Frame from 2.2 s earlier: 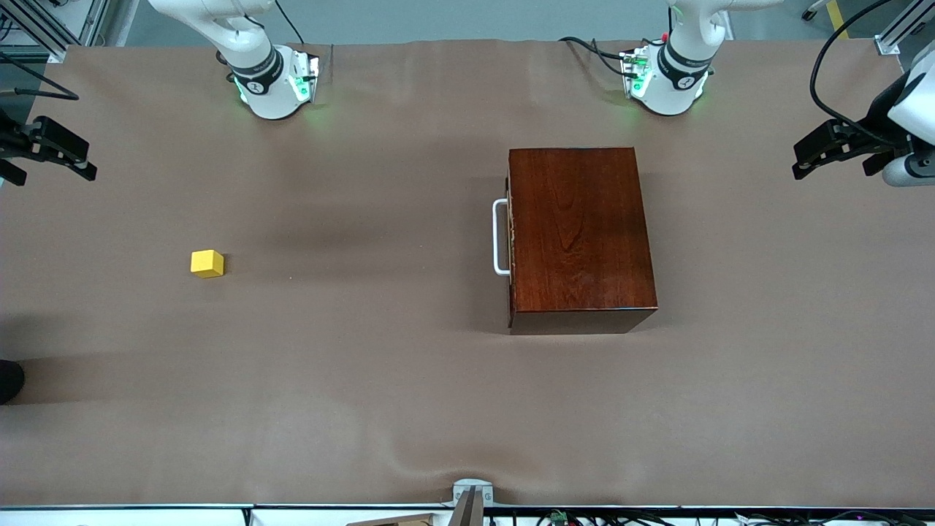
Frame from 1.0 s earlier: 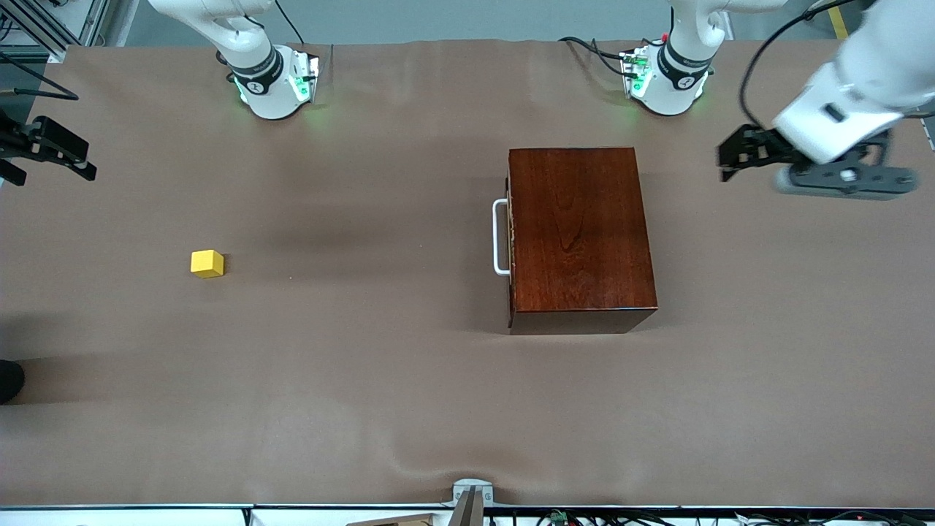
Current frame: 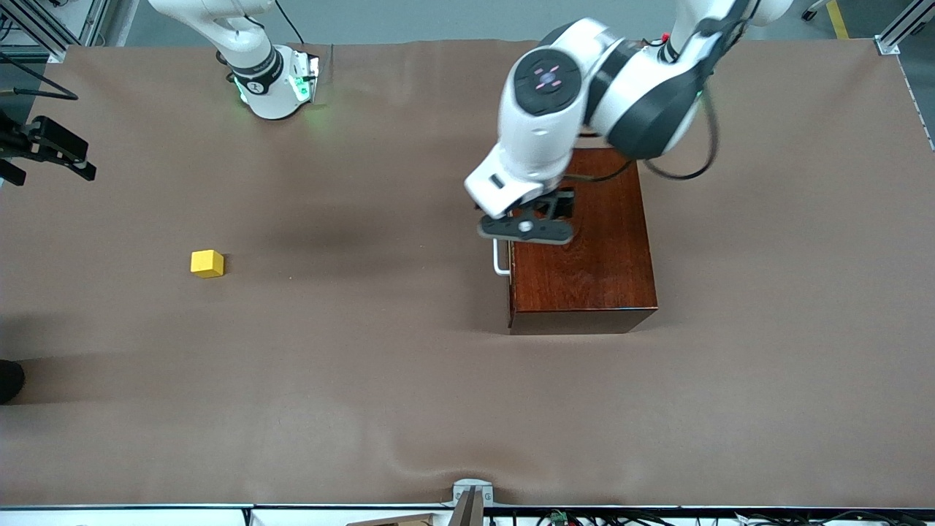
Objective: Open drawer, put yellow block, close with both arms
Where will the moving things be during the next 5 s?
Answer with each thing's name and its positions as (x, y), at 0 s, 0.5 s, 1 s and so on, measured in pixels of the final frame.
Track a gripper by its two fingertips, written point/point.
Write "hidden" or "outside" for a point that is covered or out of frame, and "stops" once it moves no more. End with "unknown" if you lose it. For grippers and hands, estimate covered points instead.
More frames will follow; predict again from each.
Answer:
wooden drawer with white handle: (568, 238) (568, 238) (568, 238) (568, 238) (568, 238) (564, 238) (549, 238) (535, 238) (529, 238) (522, 240) (519, 240)
robot's left gripper: (493, 217)/(544, 221) (452, 238)/(497, 235) (451, 240)/(492, 234) (460, 239)/(500, 233) (461, 238)/(500, 232) (454, 241)/(493, 235) (436, 242)/(476, 234) (422, 243)/(462, 234) (416, 244)/(456, 235) (409, 246)/(449, 237) (404, 248)/(444, 238)
robot's right gripper: (26, 180)/(92, 175) (26, 180)/(92, 175) (26, 180)/(92, 175) (26, 180)/(92, 175) (26, 180)/(92, 175) (26, 180)/(92, 175) (29, 185)/(94, 180) (28, 193)/(92, 189) (35, 207)/(98, 203) (38, 241)/(98, 239) (63, 266)/(118, 265)

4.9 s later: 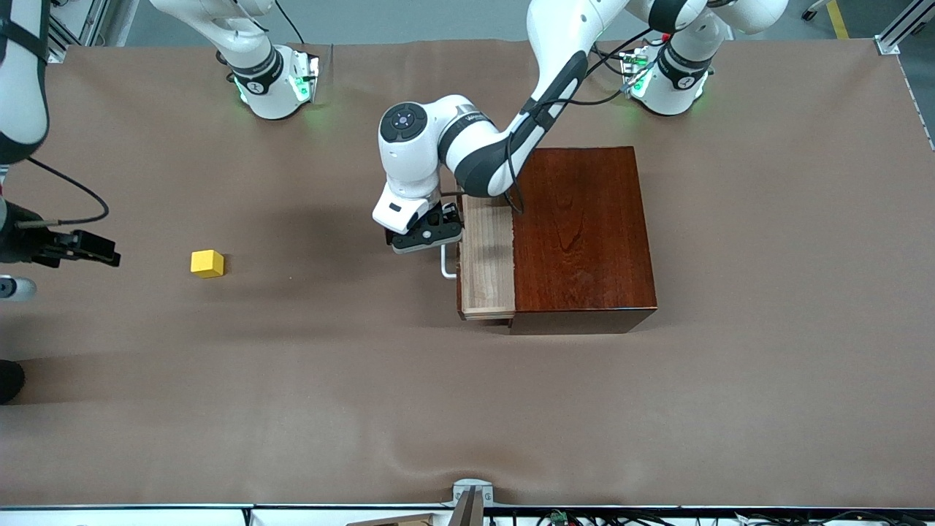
robot's left gripper: (404, 248)/(444, 238) (396, 245)/(436, 235) (397, 227)/(440, 214) (503, 206)/(554, 184) (639, 229)/(701, 213) (739, 222)/(805, 216) (763, 214)/(829, 212) (769, 213)/(836, 211) (814, 198)/(884, 200) (808, 180)/(877, 184) (819, 171)/(889, 174)
robot's right gripper: (59, 261)/(115, 261) (89, 278)/(140, 277) (118, 275)/(165, 275) (139, 273)/(182, 273) (155, 269)/(195, 270) (166, 268)/(205, 269) (174, 267)/(212, 268) (174, 264)/(206, 264) (176, 265)/(207, 264) (178, 264)/(213, 263) (187, 266)/(208, 263)

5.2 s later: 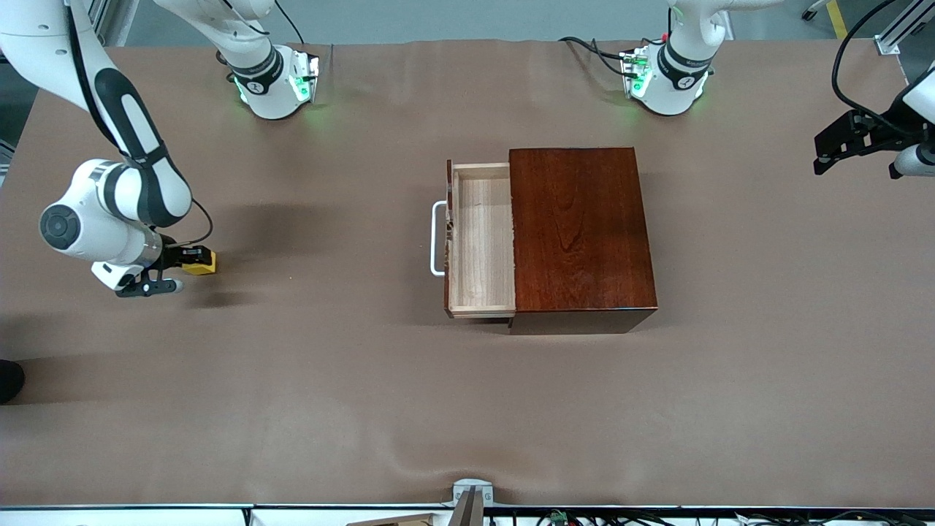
yellow block: (200, 260) (170, 253) (147, 238) (171, 214) (244, 199) (311, 186) (384, 191) (432, 200) (461, 211) (475, 216) (478, 218)
robot's left gripper: (819, 170)/(889, 173) (816, 170)/(885, 174) (805, 168)/(873, 171) stops
robot's right gripper: (185, 263)/(206, 261) (152, 257)/(174, 254) (127, 242)/(150, 241) (138, 209)/(163, 215) (231, 194)/(254, 209) (298, 178)/(318, 198) (372, 181)/(384, 205) (433, 191)/(439, 216) (461, 204)/(464, 229) (474, 207)/(477, 230) (478, 208)/(482, 231)

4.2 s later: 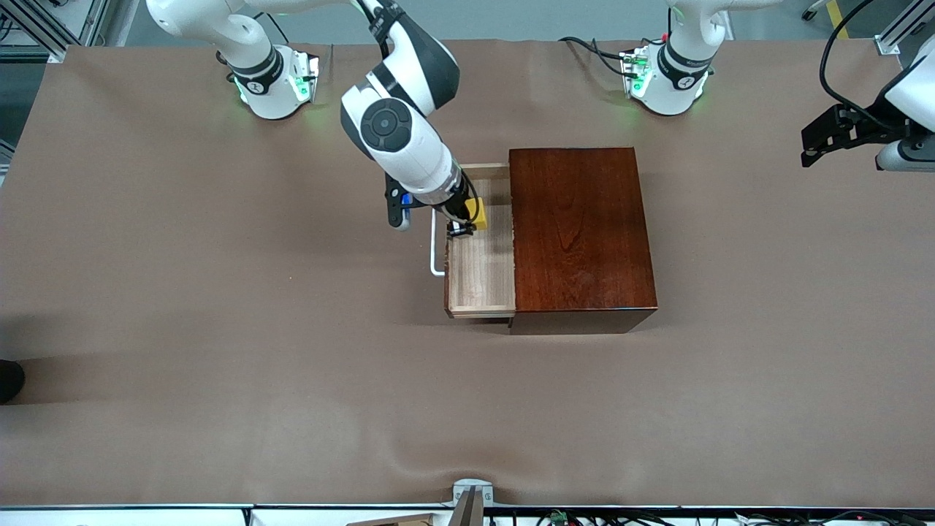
robot's left gripper: (806, 162)/(875, 164) (804, 162)/(873, 164) (802, 162)/(871, 165) (801, 163)/(870, 166) (795, 166)/(862, 169) (771, 167)/(836, 173) (713, 175)/(776, 179) (542, 207)/(598, 199) (427, 221)/(473, 206) (382, 244)/(419, 223) (386, 255)/(415, 231)
robot's right gripper: (468, 204)/(471, 228) (478, 207)/(481, 230) (477, 208)/(481, 232) (470, 197)/(476, 238) (439, 206)/(443, 253) (389, 211)/(398, 260) (289, 210)/(314, 255) (230, 214)/(260, 254) (170, 217)/(209, 249) (120, 222)/(167, 243) (44, 210)/(101, 217)

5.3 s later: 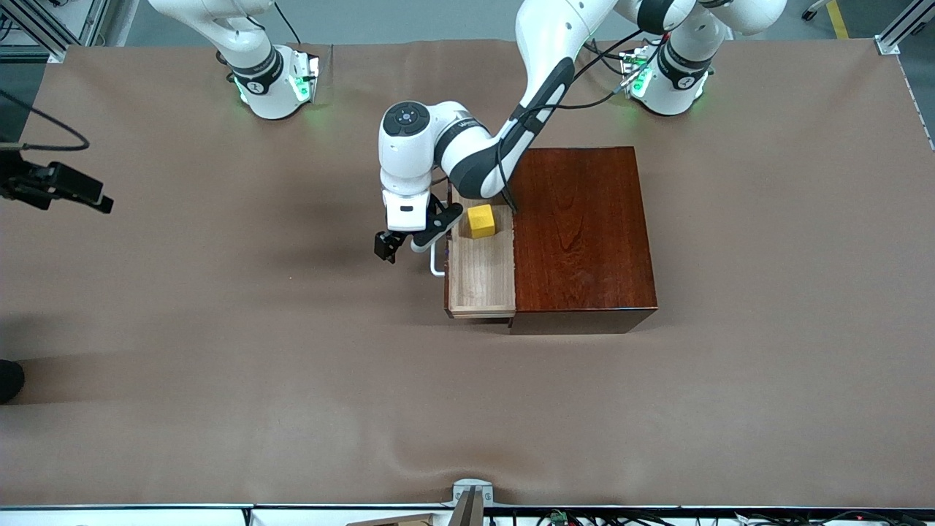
yellow block: (481, 221) (494, 221) (507, 221) hidden hidden hidden hidden hidden hidden hidden hidden
wooden drawer with white handle: (508, 240) (522, 239) (536, 238) (549, 238) (561, 238) stops
robot's left gripper: (391, 260)/(419, 236) (405, 265)/(430, 237) (429, 270)/(452, 240) (447, 270)/(469, 237) (457, 268)/(478, 234) (461, 269)/(482, 235) (468, 270)/(488, 235) (471, 269)/(495, 232) (566, 286)/(599, 248) (662, 277)/(709, 246) (740, 254)/(796, 231)
robot's right gripper: (51, 204)/(108, 207) (44, 190)/(102, 186) (32, 190)/(93, 187) (23, 189)/(86, 187) (20, 189)/(83, 187) (18, 188)/(81, 186) (19, 188)/(83, 186) (20, 187)/(84, 185) (21, 186)/(84, 184) (22, 178)/(85, 176) (22, 177)/(84, 175)

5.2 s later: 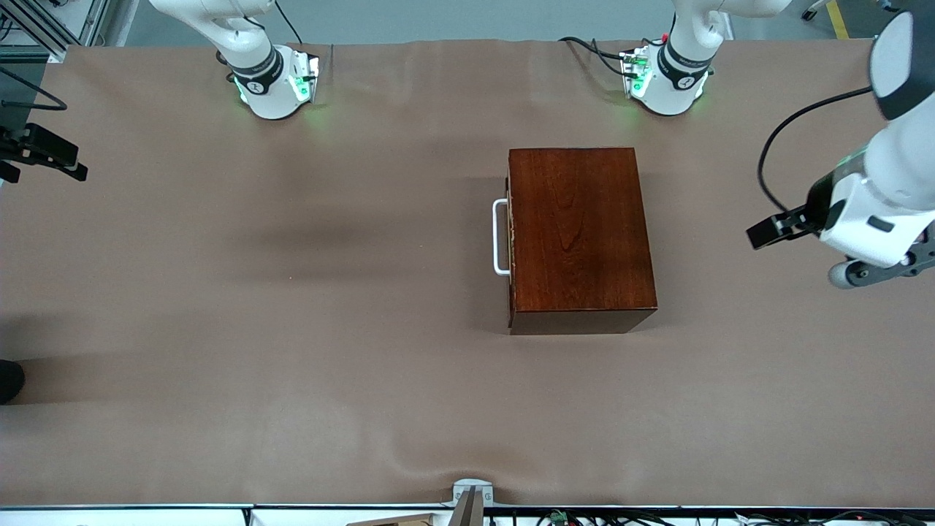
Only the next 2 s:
robot's left gripper: (756, 244)/(815, 225) (788, 211)/(852, 203) (786, 188)/(849, 185) (784, 182)/(847, 179) (792, 177)/(856, 173)

